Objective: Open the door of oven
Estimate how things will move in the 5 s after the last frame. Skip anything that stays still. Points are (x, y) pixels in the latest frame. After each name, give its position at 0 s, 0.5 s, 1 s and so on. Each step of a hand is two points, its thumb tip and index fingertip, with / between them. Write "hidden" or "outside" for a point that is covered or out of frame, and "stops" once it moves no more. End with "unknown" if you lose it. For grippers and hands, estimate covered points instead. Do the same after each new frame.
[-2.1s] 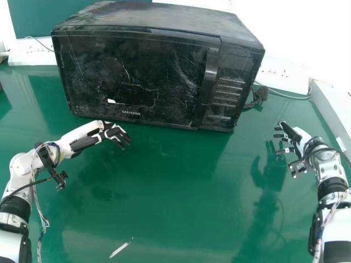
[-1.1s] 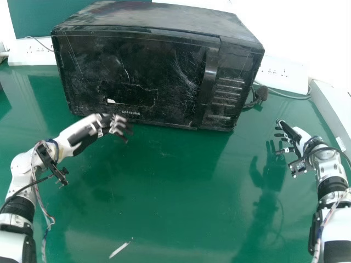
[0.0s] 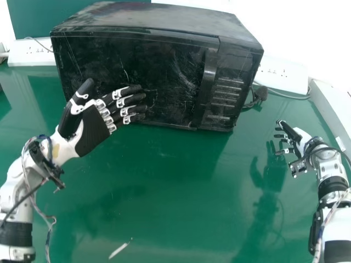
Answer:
left hand: (91, 80)/(141, 88) (92, 80)/(138, 87) (98, 73)/(139, 80) (106, 67)/(142, 75) (119, 63)/(150, 72) (131, 63)/(161, 74) (143, 65)/(168, 76) (155, 66)/(176, 77) (163, 64)/(182, 76) (171, 62)/(188, 73) (177, 65)/(191, 77)

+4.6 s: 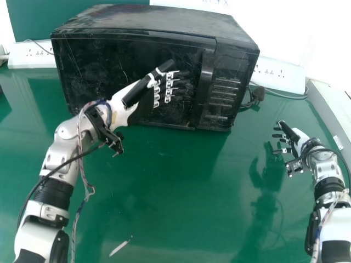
left hand: (173, 61)/(189, 73) (178, 66)/(191, 78) (184, 70)/(192, 83) (190, 75)/(194, 88) (197, 76)/(199, 89) (205, 81)/(203, 94) (214, 83)/(209, 95) (215, 85)/(212, 97) (217, 87)/(216, 99) (218, 88)/(217, 103) (219, 88)/(214, 109)

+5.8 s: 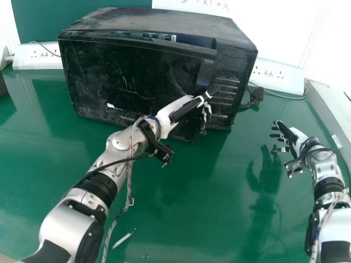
black microwave oven door: (136, 86) (134, 87) (132, 89) (131, 90) (128, 93) (125, 96) (122, 99) (116, 102) (111, 105) (105, 106) (98, 104)
left hand: (219, 87)/(209, 120) (214, 93)/(203, 126) (210, 100)/(197, 133) (204, 106)/(190, 140) (195, 113)/(180, 147) (183, 122)/(168, 156) (168, 124)/(155, 160) (151, 126)/(141, 163) (133, 126)/(130, 168) (115, 124)/(114, 169) (84, 111)/(94, 161)

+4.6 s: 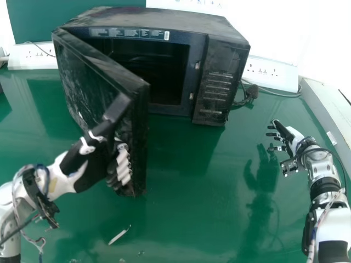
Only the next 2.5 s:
black microwave oven door: (104, 106) (96, 105) (89, 111) (73, 111) (56, 111) (43, 111)
left hand: (111, 123)/(110, 169) (79, 112)/(90, 162) (58, 125)/(70, 171) outside outside outside
right hand: (275, 122)/(271, 122) (276, 122)/(272, 122) (276, 123)/(272, 123) (277, 126)/(274, 126) (279, 129)/(276, 129) (280, 131)/(277, 131)

